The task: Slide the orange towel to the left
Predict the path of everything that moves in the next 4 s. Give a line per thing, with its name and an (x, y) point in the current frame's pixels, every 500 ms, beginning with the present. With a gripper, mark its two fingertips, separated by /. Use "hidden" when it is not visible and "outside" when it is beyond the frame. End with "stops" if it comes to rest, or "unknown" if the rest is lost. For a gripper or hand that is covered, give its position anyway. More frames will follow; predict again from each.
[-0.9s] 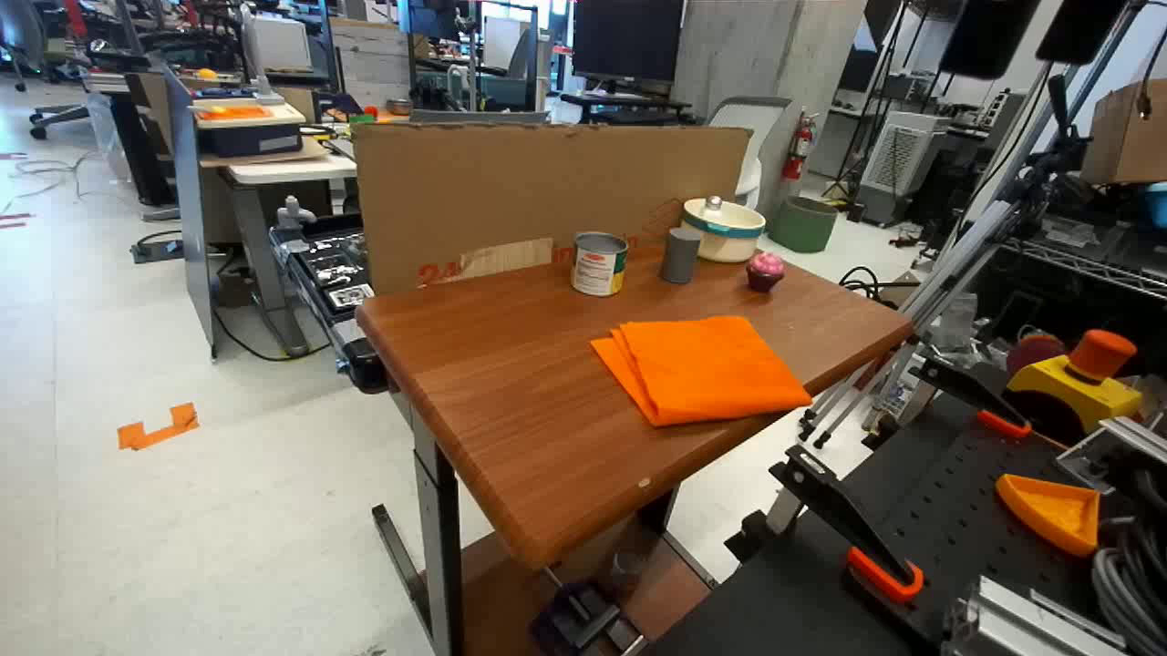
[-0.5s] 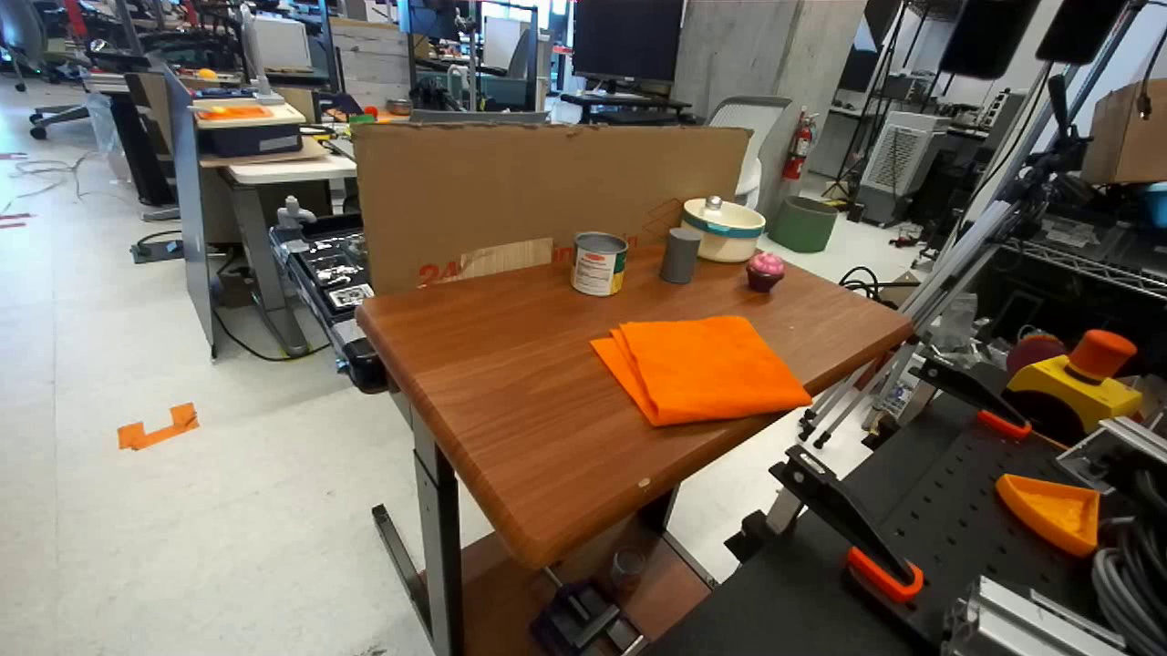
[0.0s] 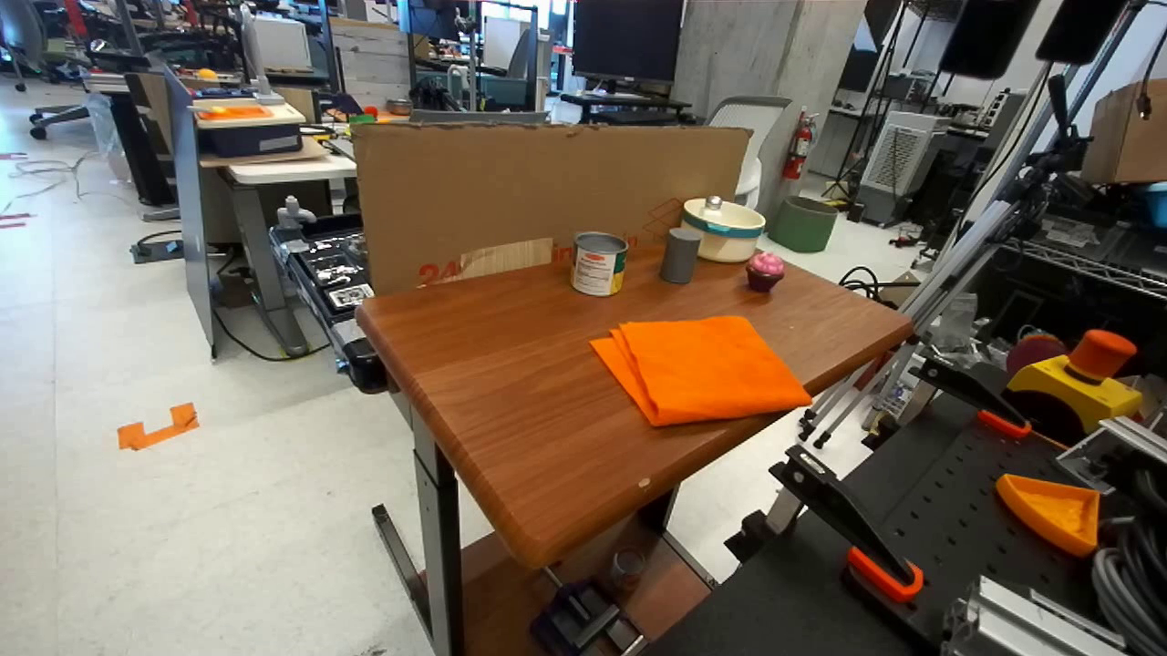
orange towel: (702, 370) (702, 370) (702, 370) (702, 370) (702, 370) (699, 371) (649, 391) (599, 411) (575, 417)
robot gripper: outside (923, 97)/(999, 77) (852, 162)/(920, 138) (780, 232)/(838, 202) (749, 296)/(801, 256) (717, 357)/(763, 308) (673, 375)/(720, 333) (628, 394)/(677, 357) (606, 399)/(656, 361)

